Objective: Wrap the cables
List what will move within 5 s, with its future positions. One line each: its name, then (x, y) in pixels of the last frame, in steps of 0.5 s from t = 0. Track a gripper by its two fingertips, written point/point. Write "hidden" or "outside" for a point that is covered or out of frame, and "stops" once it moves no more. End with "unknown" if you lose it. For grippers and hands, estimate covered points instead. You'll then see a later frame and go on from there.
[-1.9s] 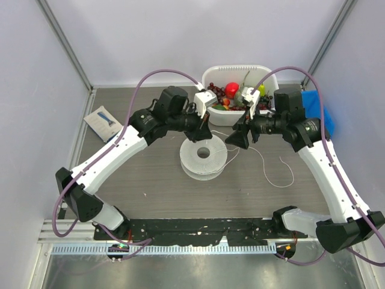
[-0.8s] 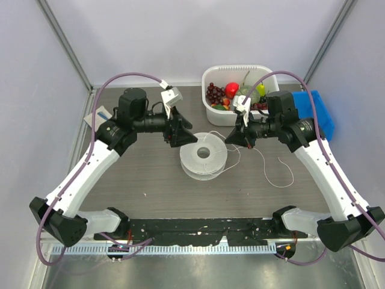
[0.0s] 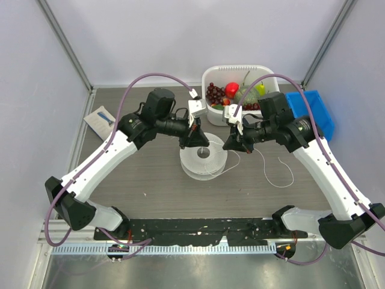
thin white cable: (246, 161) (246, 158) (248, 155) (248, 154) (248, 154) (248, 154) (247, 154) (247, 154) (250, 153) (262, 140) (269, 134)
robot's left gripper: (209, 144)/(209, 144) (211, 126)/(211, 126) (206, 111)/(206, 111) (202, 109)/(203, 109) (203, 110)/(203, 110) (202, 108)/(202, 108) (202, 107)/(202, 107) (202, 107)/(202, 108) (181, 105)/(191, 107) (171, 136)/(185, 133) (178, 155)/(189, 150)
robot's right gripper: (223, 147)/(223, 147) (215, 142)/(215, 142) (212, 139)/(216, 130) (213, 133)/(222, 115) (201, 127)/(207, 112) (199, 119)/(202, 112) (200, 115)/(201, 112) (201, 115)/(201, 115) (214, 108)/(215, 108) (277, 62)/(277, 62) (294, 65)/(294, 65)

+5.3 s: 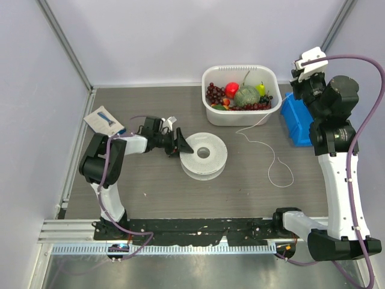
white spool: (203, 157) (199, 151) (191, 165) (190, 166) (188, 167) (187, 168) (187, 168) (187, 168) (187, 168) (183, 168) (179, 168)
thin white cable: (268, 137) (268, 138) (264, 147) (261, 152) (258, 157) (256, 161) (253, 164) (249, 165) (246, 164) stops
robot's left gripper: (187, 155)/(193, 151) (191, 146)/(192, 145) (185, 168)/(186, 168) (182, 174)/(182, 175) (182, 165)/(182, 179) (170, 145)/(176, 162) (171, 133)/(178, 150) (179, 140)/(182, 156) (183, 146)/(184, 158) (185, 147)/(186, 156) (184, 151)/(184, 161)
robot's right gripper: (295, 70)/(295, 70) (290, 75)/(290, 75) (269, 94)/(269, 94) (245, 126)/(245, 126) (238, 133)/(238, 133) (224, 150)/(224, 150) (207, 163)/(207, 163) (197, 165)/(197, 165) (190, 160)/(190, 160) stops

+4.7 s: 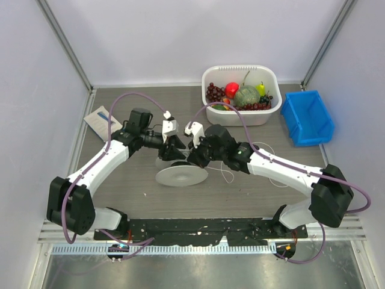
white spool: (181, 168) (177, 168) (173, 169) (172, 170) (171, 170) (170, 170) (170, 169) (171, 167) (172, 163) (172, 160) (172, 163)
thin white cable: (244, 164) (244, 164) (242, 163) (242, 163) (241, 163) (241, 163) (240, 163) (238, 161) stops
robot's left gripper: (185, 148)/(186, 158) (183, 152)/(183, 162) (181, 156)/(181, 163) (180, 157)/(180, 161) (179, 157)/(179, 157) (178, 157)/(178, 157) (177, 157)/(177, 157) (176, 150)/(176, 151) (175, 147)/(175, 148) (174, 141)/(174, 142) (174, 145)/(174, 145)
robot's right gripper: (188, 160)/(188, 160) (187, 160)/(187, 160) (183, 162)/(183, 162) (181, 160)/(181, 160) (180, 161)/(181, 160) (186, 164)/(192, 157) (193, 161)/(202, 148) (213, 166)/(215, 163) (216, 160)/(216, 160) (220, 163)/(220, 163) (216, 157)/(216, 157)

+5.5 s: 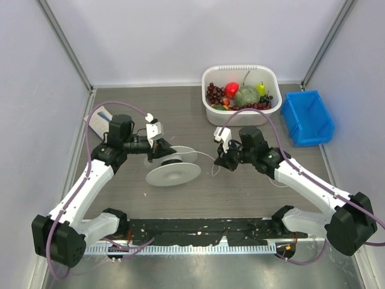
white spool: (173, 166) (174, 170) (174, 172) (170, 173) (168, 173) (167, 171) (169, 169) (170, 153) (172, 123) (175, 107) (176, 105)
thin white cable: (236, 161) (235, 162) (235, 162) (233, 161) (232, 161) (232, 161) (232, 161) (231, 157) (229, 151) (220, 154) (213, 154)
robot's left gripper: (176, 150)/(176, 151) (175, 147)/(176, 156) (171, 152)/(173, 168) (170, 153)/(171, 168) (169, 157)/(170, 162) (169, 157)/(169, 158) (169, 157)/(169, 157) (169, 136)/(169, 137) (164, 106)/(164, 106) (159, 87)/(159, 88) (158, 85)/(158, 86)
robot's right gripper: (215, 162)/(215, 162) (213, 166)/(213, 166) (212, 165)/(212, 165) (211, 165)/(211, 165) (207, 166)/(207, 166) (207, 167)/(207, 167) (210, 164)/(210, 164) (212, 162)/(221, 151) (223, 144)/(240, 129) (213, 158)/(226, 142) (200, 161)/(207, 145)

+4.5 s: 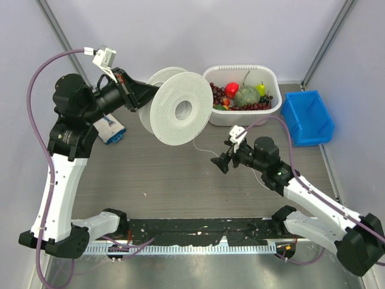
white spool: (175, 106) (176, 105) (171, 105) (164, 103) (164, 98) (162, 89) (161, 79) (161, 89) (163, 100) (166, 110) (171, 123)
thin white cable: (219, 154) (213, 154) (209, 153) (206, 149) (205, 148) (201, 145) (182, 150) (172, 146) (174, 139) (186, 128) (199, 121)
robot's left gripper: (159, 87)/(159, 87) (158, 85)/(158, 86) (154, 93)/(155, 94) (150, 91)/(150, 93) (149, 85)/(149, 86) (146, 77)/(147, 78) (143, 66)/(143, 66) (146, 76)/(146, 77) (152, 88)/(153, 89) (156, 97)/(156, 98) (163, 110)/(164, 111)
robot's right gripper: (211, 159)/(223, 143) (200, 160)/(207, 145) (202, 161)/(211, 144) (203, 156)/(209, 144) (202, 158)/(209, 145) (201, 151)/(201, 151) (182, 161)/(182, 161) (164, 150)/(164, 150) (174, 137)/(174, 137) (200, 110)/(200, 110) (203, 97)/(203, 97)

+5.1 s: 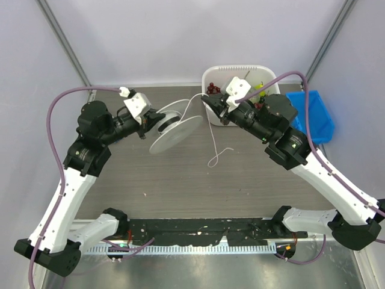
white spool: (171, 125) (175, 133) (178, 130) (179, 120) (178, 106) (178, 93) (178, 90) (178, 88) (175, 84) (170, 83) (167, 88)
thin white cable: (201, 120) (205, 115) (215, 117) (212, 123) (200, 127) (175, 135) (178, 131) (181, 128) (183, 125) (176, 131) (165, 143)
robot's left gripper: (165, 113)/(165, 114) (167, 121)/(167, 122) (169, 116)/(169, 117) (170, 109)/(171, 110) (165, 90)/(166, 91) (165, 77)/(165, 78) (163, 73)/(164, 74) (163, 72)/(164, 73) (163, 71)/(164, 72) (154, 68)/(155, 69) (155, 79)/(156, 79)
robot's right gripper: (203, 95)/(203, 95) (218, 83)/(218, 83) (228, 96)/(228, 96) (224, 110)/(224, 110) (215, 134)/(224, 126) (217, 157)/(225, 145) (196, 159)/(204, 146) (188, 143)/(197, 131) (185, 150)/(188, 141) (177, 153)/(177, 153) (156, 151)/(156, 151)

